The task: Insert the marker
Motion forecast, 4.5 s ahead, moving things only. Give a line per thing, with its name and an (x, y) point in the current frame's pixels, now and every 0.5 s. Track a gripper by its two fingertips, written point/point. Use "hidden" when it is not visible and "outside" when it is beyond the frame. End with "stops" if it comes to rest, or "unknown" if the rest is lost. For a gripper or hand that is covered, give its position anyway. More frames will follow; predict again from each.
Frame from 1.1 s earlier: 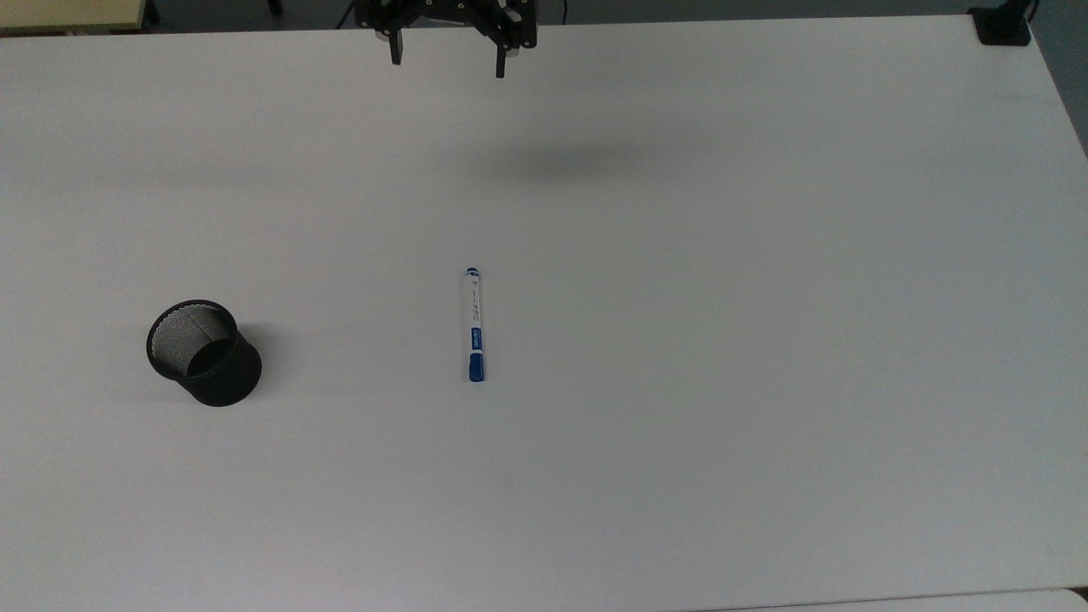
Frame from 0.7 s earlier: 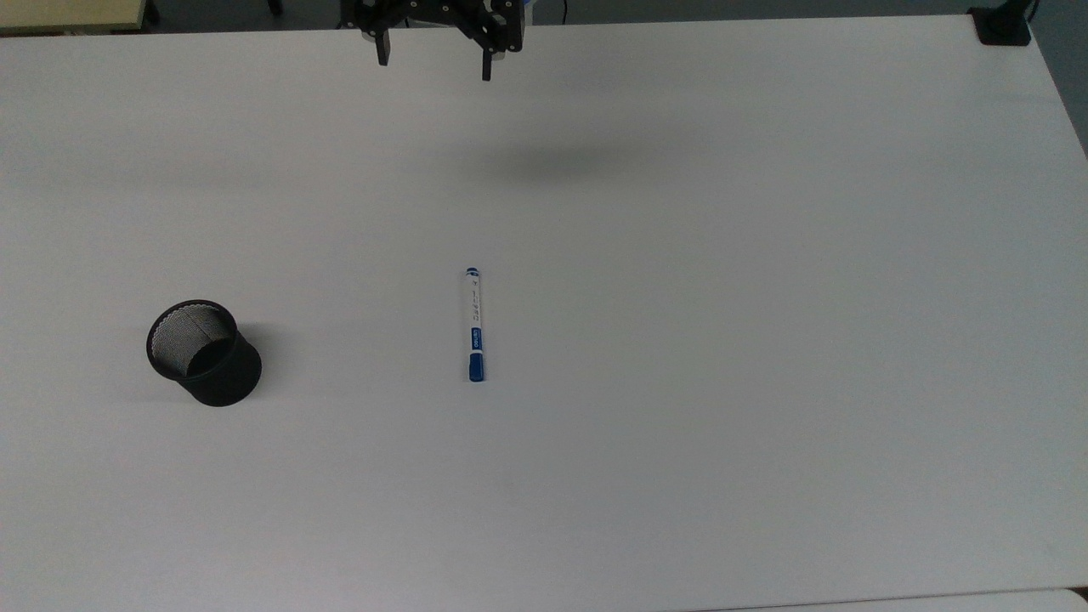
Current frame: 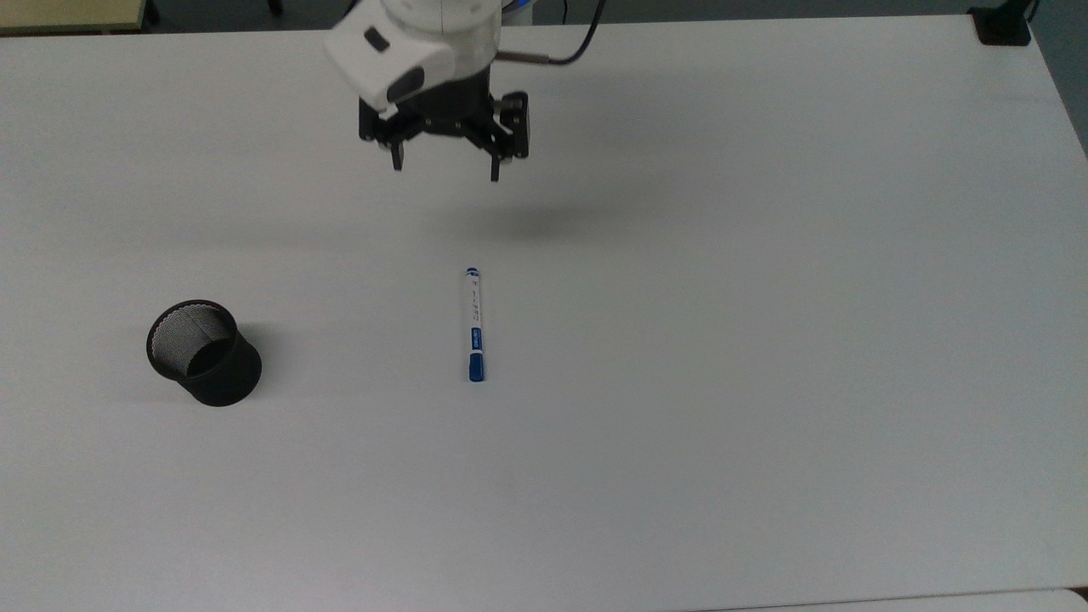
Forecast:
blue and white marker: (474, 325) (474, 325) (459, 325) (369, 317) (175, 293) (143, 335) (172, 364) (184, 360) stops
gripper: (401, 164)/(490, 174) (421, 338)/(488, 343) (446, 356)/(465, 358) (413, 363)/(428, 365) (153, 305)/(170, 311) (106, 350)/(123, 356) (123, 370)/(147, 378) (160, 368)/(246, 389) (314, 326)/(408, 336) (381, 183)/(478, 188)

